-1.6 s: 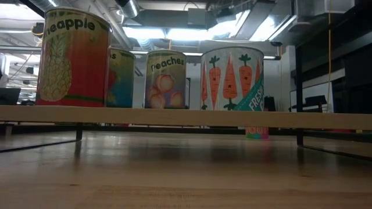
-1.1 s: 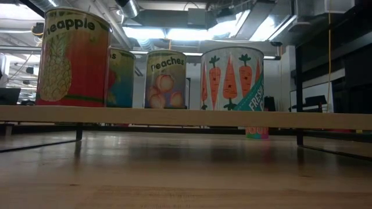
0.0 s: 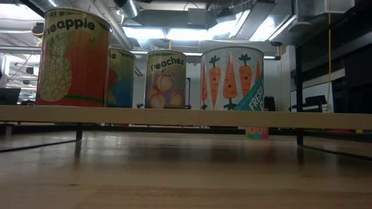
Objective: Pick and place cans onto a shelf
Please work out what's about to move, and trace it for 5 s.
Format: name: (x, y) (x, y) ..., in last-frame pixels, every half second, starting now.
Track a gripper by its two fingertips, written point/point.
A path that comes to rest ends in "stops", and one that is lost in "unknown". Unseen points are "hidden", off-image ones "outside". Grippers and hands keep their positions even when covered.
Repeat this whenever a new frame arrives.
mandarin oranges can: hidden hidden hidden (163, 54) (163, 61) (164, 62) (164, 64) (169, 78) (166, 80) stops
robot's left gripper: outside (146, 15)/(146, 14) (146, 15)/(145, 14) (146, 15)/(146, 15) (146, 15)/(145, 14) (146, 15)/(145, 15) (145, 15)/(145, 15) (145, 15)/(145, 14) (145, 15)/(145, 15) (144, 17)/(143, 16) (147, 18)/(147, 14)
robot's right gripper: outside (193, 31)/(193, 32) (179, 54)/(179, 55) (177, 62)/(177, 63) (177, 68)/(177, 68) (178, 67)/(178, 67) (177, 69)/(177, 69) (176, 67)/(178, 71) (176, 64)/(178, 69) outside/(211, 3) outside

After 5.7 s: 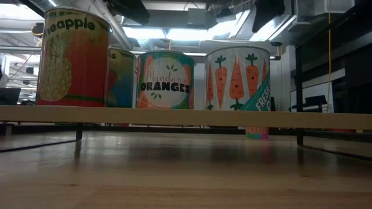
green and pink chicken soup can: (257, 124) (257, 124) (257, 124) (257, 124) (257, 124) (257, 124) (257, 124) (256, 124) (255, 124) hidden (266, 82)
robot's right gripper: (254, 34)/(255, 35) (253, 50)/(254, 50) (250, 62)/(252, 63) (251, 79)/(252, 81) (248, 87)/(248, 89) (249, 95)/(249, 97) (255, 112)/(256, 114) (254, 114)/(255, 116) (254, 115)/(254, 115) (252, 107)/(252, 107) (255, 81)/(255, 81)

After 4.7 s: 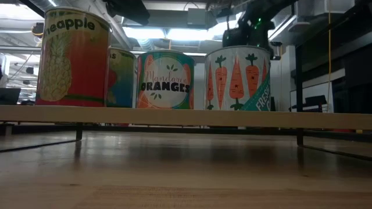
green and pink chicken soup can: hidden (266, 82) (277, 84) (282, 85) (281, 85) (281, 85) (280, 86) stops
robot's right gripper: (255, 98)/(255, 98) (260, 76)/(260, 76) (267, 70)/(266, 70) (269, 80)/(269, 80) (269, 79)/(268, 80) (269, 79)/(268, 80) stops

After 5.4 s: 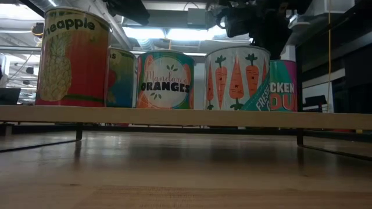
robot's left gripper: (149, 23)/(150, 18) (149, 23)/(150, 18) (149, 23)/(150, 18) (149, 23)/(150, 18) (149, 22)/(150, 18) (149, 22)/(150, 18) (153, 16)/(155, 9) outside outside outside outside
robot's right gripper: (264, 79)/(263, 80) (268, 79)/(267, 81) (263, 78)/(262, 79) (269, 74)/(261, 87) (274, 22)/(264, 43) (292, 3)/(278, 23) (300, 22)/(284, 41) (296, 19)/(281, 38) stops

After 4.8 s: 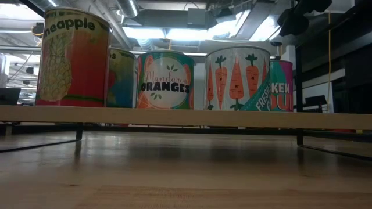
red and green can: hidden hidden hidden hidden hidden (2, 31) (59, 44) hidden hidden hidden (182, 112)
robot's left gripper: outside outside outside outside outside outside (47, 31)/(47, 31) (91, 51)/(91, 51) (157, 74)/(157, 74) (185, 92)/(185, 92) (180, 97)/(180, 97)
robot's right gripper: (296, 19)/(281, 39) (296, 19)/(281, 39) (296, 19)/(281, 39) (296, 19)/(281, 39) (296, 19)/(281, 39) (296, 19)/(281, 38) (296, 19)/(280, 38) (295, 19)/(279, 38) (294, 18)/(277, 35) (290, 15)/(273, 32) (290, 15)/(273, 32)

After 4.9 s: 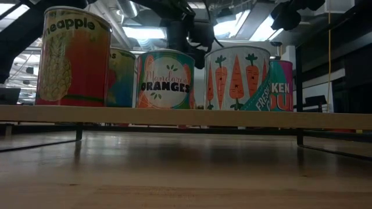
red and green can: (183, 110) (179, 116) (175, 122) stops
robot's left gripper: (179, 97)/(180, 97) (173, 103)/(173, 103) (179, 103)/(180, 103) (180, 78)/(181, 77) (169, 17)/(170, 14) (146, 45)/(145, 44) (142, 45)/(141, 44) stops
robot's right gripper: (290, 15)/(273, 32) (290, 15)/(273, 32) (290, 15)/(273, 32) (284, 8)/(267, 26) (252, 5)/(241, 19) (212, 39)/(203, 44) (200, 81)/(189, 76) (192, 108)/(181, 99) (190, 116)/(179, 108) (187, 114)/(182, 110) (188, 114)/(184, 111)

